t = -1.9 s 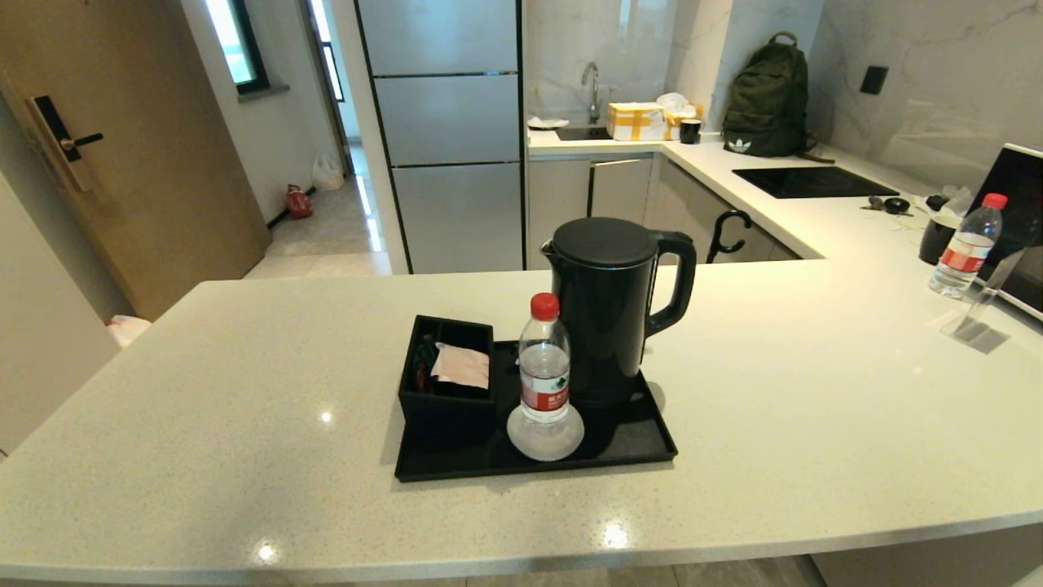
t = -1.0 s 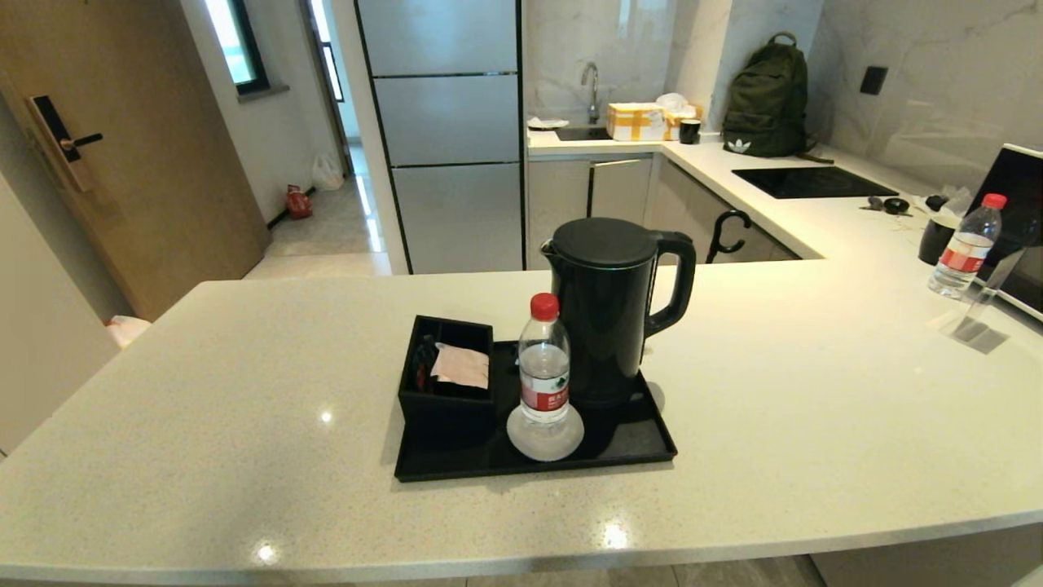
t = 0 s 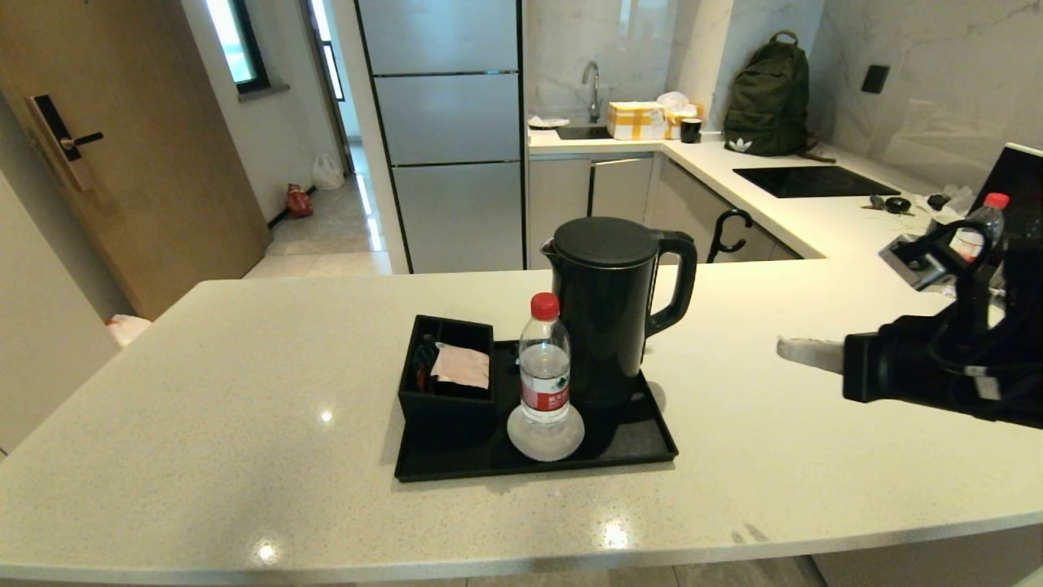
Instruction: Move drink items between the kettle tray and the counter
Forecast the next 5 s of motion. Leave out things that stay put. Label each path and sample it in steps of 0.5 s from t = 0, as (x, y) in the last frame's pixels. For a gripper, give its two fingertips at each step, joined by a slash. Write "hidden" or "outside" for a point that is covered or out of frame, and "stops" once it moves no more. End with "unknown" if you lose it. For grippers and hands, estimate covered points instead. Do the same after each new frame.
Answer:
black electric kettle: (610, 308) (610, 308) (609, 308) (606, 307) (605, 307) (605, 307) (610, 306) (619, 305) (660, 286) (704, 266) (744, 256)
right gripper: (777, 349)/(781, 341) (722, 314)/(727, 307) (681, 291)/(690, 284) (662, 286)/(678, 276) (650, 285)/(670, 271) (648, 291)/(667, 272) (650, 294)/(665, 277) (656, 295)/(667, 285) (700, 280)/(709, 272) (747, 264)/(755, 257) (787, 258)/(795, 252)

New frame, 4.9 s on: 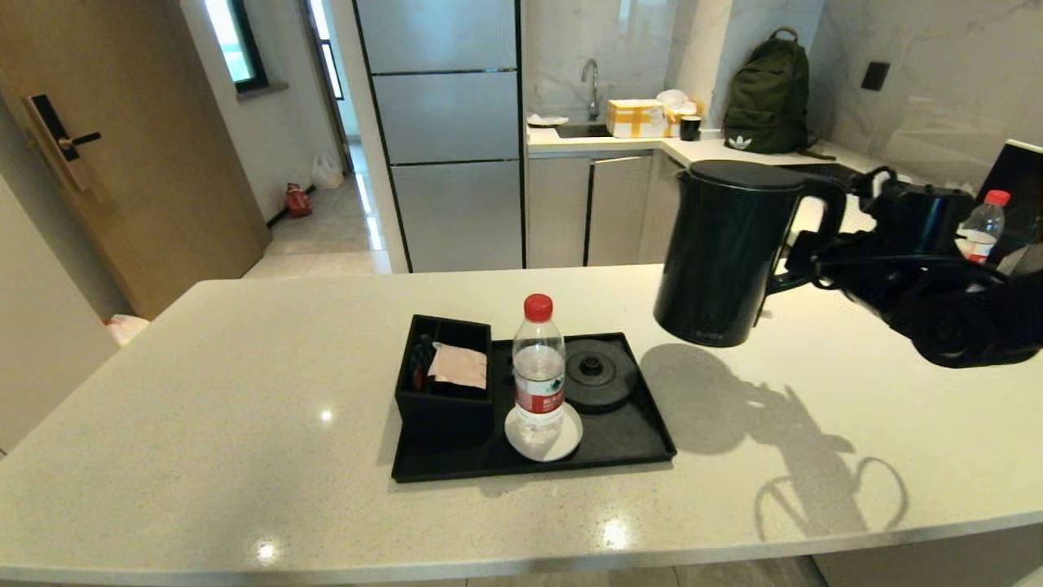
black electric kettle: (737, 251) (763, 270) (790, 289) (797, 298) (795, 298) (795, 298) (793, 298) (789, 299) stops
right gripper: (781, 253)/(789, 246) (805, 273)/(812, 267) (830, 294)/(836, 287) (834, 305)/(840, 298) (830, 307)/(838, 299) (830, 305)/(840, 296) (831, 301)/(845, 292) (831, 298)/(855, 289) (832, 298)/(873, 288) (827, 297)/(887, 294) (820, 295)/(898, 300)

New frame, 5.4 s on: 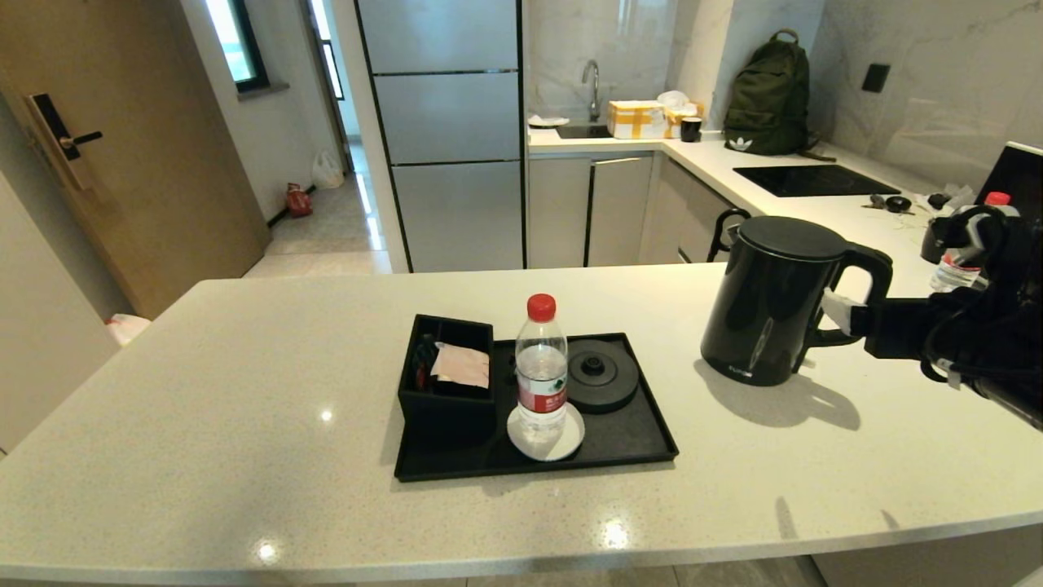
right gripper: (823, 297)/(909, 303) (874, 312)/(960, 310) (805, 393)/(887, 370) (746, 397)/(826, 375) (686, 401)/(765, 377) (623, 397)/(694, 370) (560, 392)/(624, 362) (520, 384)/(582, 357) (503, 374)/(566, 351) (498, 355)/(562, 339) (510, 352)/(559, 339)

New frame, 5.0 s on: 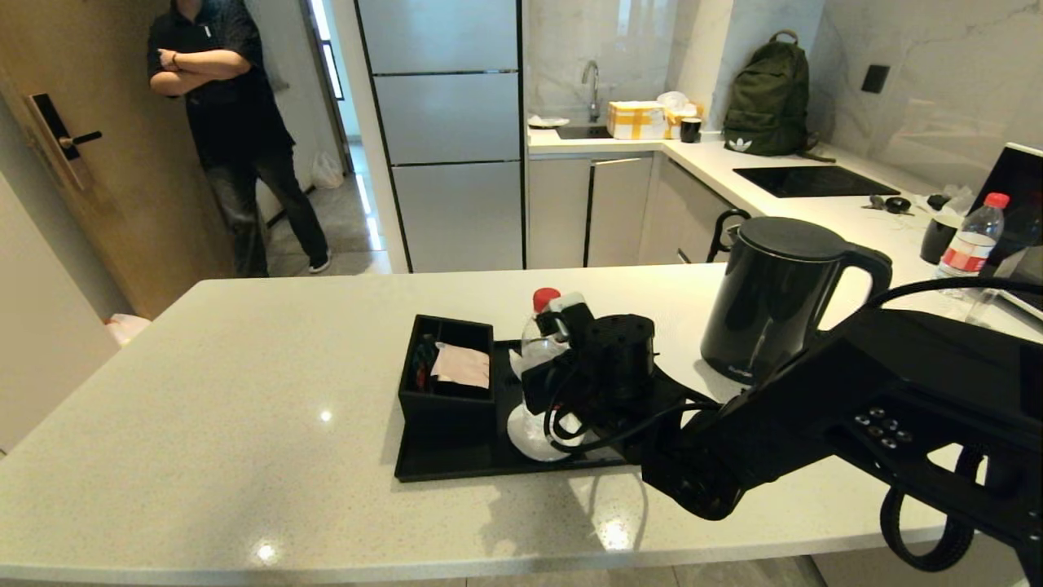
water bottle with red cap: (546, 362) (581, 325) (759, 315) (806, 356) (813, 380) (809, 400) (808, 407) stops
right gripper: (510, 352)/(559, 339) (544, 317)/(597, 306) (719, 297)/(774, 293) (767, 332)/(820, 329) (775, 354)/(829, 352) (768, 372)/(826, 370) (753, 378)/(845, 377) (752, 401)/(852, 398) (781, 426)/(879, 421) (820, 437)/(931, 437) outside

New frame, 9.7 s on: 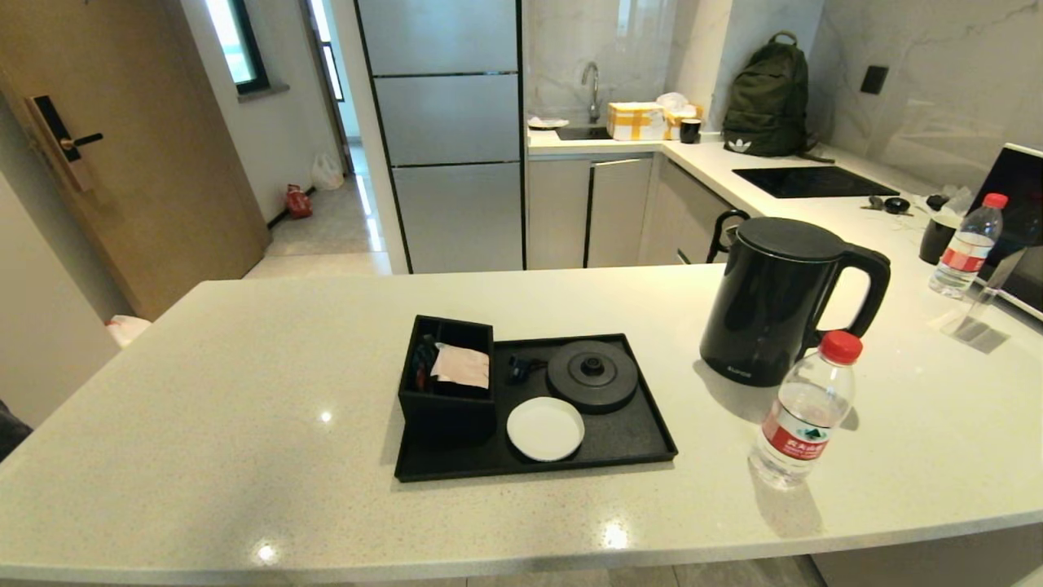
water bottle with red cap: (807, 413) (807, 413) (807, 413) (807, 413) (807, 413) (807, 413) (806, 409) (767, 400) (687, 386) (606, 373) (557, 375)
right gripper: outside (955, 507)/(964, 498) (838, 432)/(862, 429) (823, 443)/(884, 442) (800, 425)/(878, 425) (774, 393)/(857, 392) (764, 377)/(838, 375) (729, 371)/(789, 368) (649, 361)/(707, 355) (570, 352)/(625, 343) (525, 359)/(577, 347)

